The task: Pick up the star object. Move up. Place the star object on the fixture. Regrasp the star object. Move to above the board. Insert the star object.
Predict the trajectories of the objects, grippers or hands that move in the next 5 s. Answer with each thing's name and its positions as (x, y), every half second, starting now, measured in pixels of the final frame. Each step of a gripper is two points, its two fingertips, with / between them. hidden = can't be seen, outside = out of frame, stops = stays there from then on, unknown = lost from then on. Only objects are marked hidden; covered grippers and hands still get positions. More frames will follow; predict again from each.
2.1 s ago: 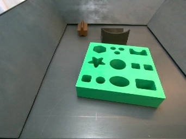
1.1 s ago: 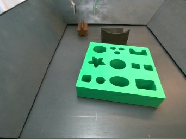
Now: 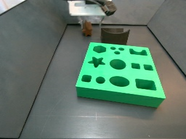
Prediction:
brown star peg: (87, 28) (83, 29) (84, 29) (84, 28) (84, 25) (84, 17) (84, 6) (83, 0) (89, 3) (98, 5) (106, 5)
gripper: (99, 29)/(84, 29) (92, 33)/(78, 34) (88, 34)/(82, 34) (89, 33)/(82, 33) (89, 29)/(82, 30) (89, 21)/(82, 21) (89, 10)/(81, 10) outside (95, 8)/(86, 8) (104, 12)/(94, 12) (111, 13)/(102, 13)

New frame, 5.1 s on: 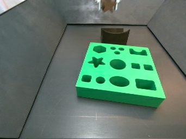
brown star peg: (108, 5) (115, 3) (117, 4) (116, 13) (115, 24) (115, 28) stops
gripper: (113, 11)/(104, 11) (121, 4)/(112, 5) (123, 4)/(114, 4) (121, 17)/(113, 16) (120, 31)/(112, 31) (120, 32)/(113, 32) (126, 29)/(109, 28) (130, 14)/(111, 13) (133, 4)/(112, 2) (133, 2)/outside (132, 2)/outside

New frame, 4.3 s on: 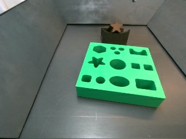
brown star peg: (115, 28) (115, 28) (115, 28) (115, 28) (115, 28) (115, 28) (115, 28) (115, 29) (115, 29) (115, 29) (115, 22)
gripper: (134, 1)/outside (133, 2)/outside (132, 1)/outside outside outside outside (125, 11)/(107, 10) (123, 23)/(106, 24) (123, 28)/(106, 29) (120, 28)/(110, 29) (119, 22)/(111, 22)

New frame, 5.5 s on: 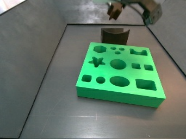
brown star peg: (115, 10) (115, 2) (105, 1) hidden hidden hidden (95, 17) (101, 27) (101, 38) (101, 41) (99, 46)
gripper: (121, 7)/(112, 8) outside outside outside outside outside (102, 5)/(87, 4) (110, 20)/(96, 18) (109, 33)/(97, 30) (108, 37)/(97, 34) (107, 43)/(96, 40)

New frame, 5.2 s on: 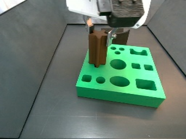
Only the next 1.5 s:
brown star peg: (98, 48) (98, 51) (98, 54) (98, 57)
gripper: (106, 44)/(95, 41) (105, 44)/(95, 40) (105, 51)/(96, 46) (104, 60)/(96, 55)

